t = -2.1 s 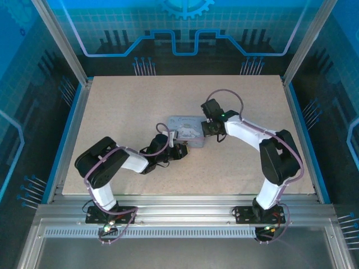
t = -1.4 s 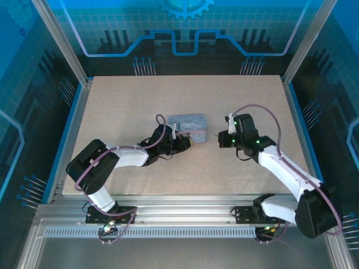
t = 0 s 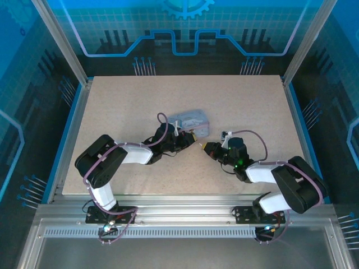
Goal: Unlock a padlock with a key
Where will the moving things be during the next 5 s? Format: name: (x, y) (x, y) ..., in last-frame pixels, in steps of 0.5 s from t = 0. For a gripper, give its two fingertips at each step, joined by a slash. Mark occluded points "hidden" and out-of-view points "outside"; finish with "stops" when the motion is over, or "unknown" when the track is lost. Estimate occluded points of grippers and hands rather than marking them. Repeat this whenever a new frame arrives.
light blue tin box: (188, 125) (188, 124) (188, 124) (188, 123) (187, 122) stops
small silver key: (201, 145) (199, 143) (198, 142) (198, 141) (197, 139) (196, 138) (195, 136) (194, 135) (194, 134) (194, 134) (193, 138)
robot's right gripper: (204, 145)/(204, 145) (202, 144)/(202, 144) (201, 143)/(201, 143) (201, 142)/(201, 142) (200, 142)/(201, 142) (198, 140)/(198, 140) (197, 137)/(197, 137) (194, 135)/(194, 135) (194, 135)/(194, 136) (194, 135)/(194, 136) (198, 138)/(199, 142)

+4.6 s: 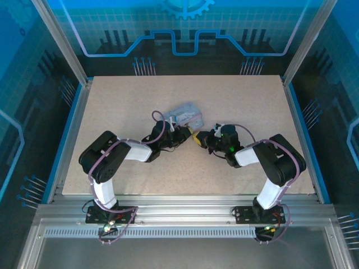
light blue tin box: (183, 119) (185, 123) (186, 126) (187, 129) (187, 129) (187, 129) (186, 128) (186, 127) (186, 128) (185, 130) (185, 131)
small blue padlock: (190, 129) (190, 132) (190, 136) (190, 140) (189, 139) (188, 139) hidden hidden (186, 140) (185, 145) (184, 148)
small silver key: (194, 134) (193, 139) (192, 143) (192, 148) (191, 147) (191, 147) hidden hidden (188, 149) (187, 153) (188, 155)
robot's left gripper: (191, 130)/(192, 129) (193, 137)/(193, 136) (190, 142)/(191, 141) (189, 142)/(190, 141) (189, 142)/(190, 142) (189, 142)/(190, 141) (189, 140)/(190, 140) (188, 140)/(189, 139) (188, 141)/(189, 141) (184, 147)/(185, 146) (177, 148)/(182, 146)
robot's right gripper: (194, 135)/(194, 136) (199, 138)/(201, 143) (209, 146)/(215, 149) (201, 155)/(208, 154) (193, 153)/(200, 151) (189, 149)/(196, 147) (188, 147)/(192, 146) (190, 146)/(190, 146) (189, 149)/(194, 147) (192, 151)/(198, 149) (191, 152)/(197, 151)

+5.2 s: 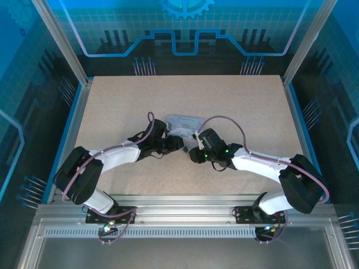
robot's left gripper: (175, 144)/(182, 141) (159, 139)/(169, 135) (158, 132)/(166, 128) (162, 131)/(169, 128) (162, 131)/(169, 128) (162, 131)/(169, 128) (159, 134)/(167, 131) (153, 148)/(161, 144) (154, 149)/(162, 144) (155, 153)/(163, 148) (154, 155)/(163, 149)
robot's right gripper: (191, 153)/(197, 151) (190, 154)/(196, 152) (190, 157)/(196, 155) (185, 153)/(192, 151) (184, 153)/(190, 150) (186, 151)/(187, 151) (188, 153)/(189, 153) stops

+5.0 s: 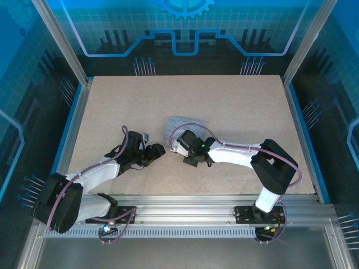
robot's right gripper: (189, 153)/(189, 153) (189, 154)/(189, 153) (187, 154)/(187, 153) (183, 153)/(183, 153) (180, 154)/(180, 154) (182, 154)/(182, 154) (199, 146)/(199, 145) (223, 138)/(223, 137) (230, 137)/(231, 137) (228, 136)/(229, 136) (228, 131)/(235, 131)

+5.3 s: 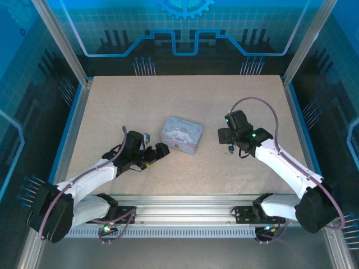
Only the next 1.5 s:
robot's left gripper: (152, 157)/(167, 149) (128, 137)/(146, 131) (104, 133)/(124, 129) (111, 131)/(130, 129)
robot's right gripper: (224, 132)/(244, 132) (234, 133)/(255, 135) (243, 128)/(264, 131) (236, 126)/(256, 126)

